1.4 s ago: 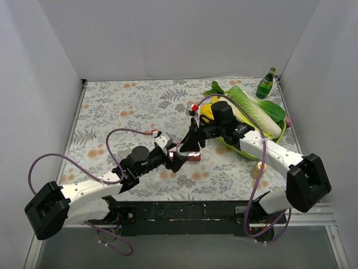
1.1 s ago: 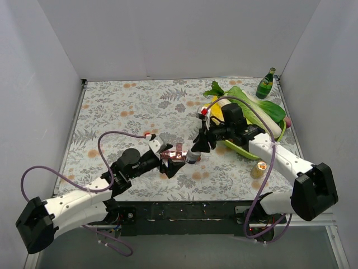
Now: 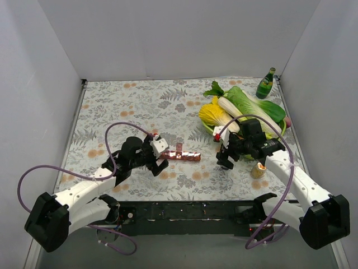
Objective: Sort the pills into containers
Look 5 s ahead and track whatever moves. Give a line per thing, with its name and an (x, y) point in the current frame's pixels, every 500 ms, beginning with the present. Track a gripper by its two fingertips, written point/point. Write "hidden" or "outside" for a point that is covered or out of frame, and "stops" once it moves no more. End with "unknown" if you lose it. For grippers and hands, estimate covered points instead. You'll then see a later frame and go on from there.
robot's left gripper: (158, 148)/(168, 165) (162, 145)/(167, 164) (164, 149)/(167, 162) (165, 153)/(166, 161) (165, 154)/(167, 162) (165, 154)/(167, 161) (165, 154)/(167, 161) (165, 154)/(167, 161) (165, 154)/(167, 161) (163, 150)/(168, 166) (156, 131)/(170, 147)
robot's right gripper: (217, 163)/(221, 146) (199, 163)/(195, 147) (187, 151)/(188, 139) (179, 148)/(182, 139) (174, 147)/(177, 141) (177, 155)/(178, 151) (177, 155)/(178, 154) (177, 153)/(177, 153) (178, 155)/(178, 155) (180, 152)/(180, 152) (191, 133)/(193, 127)

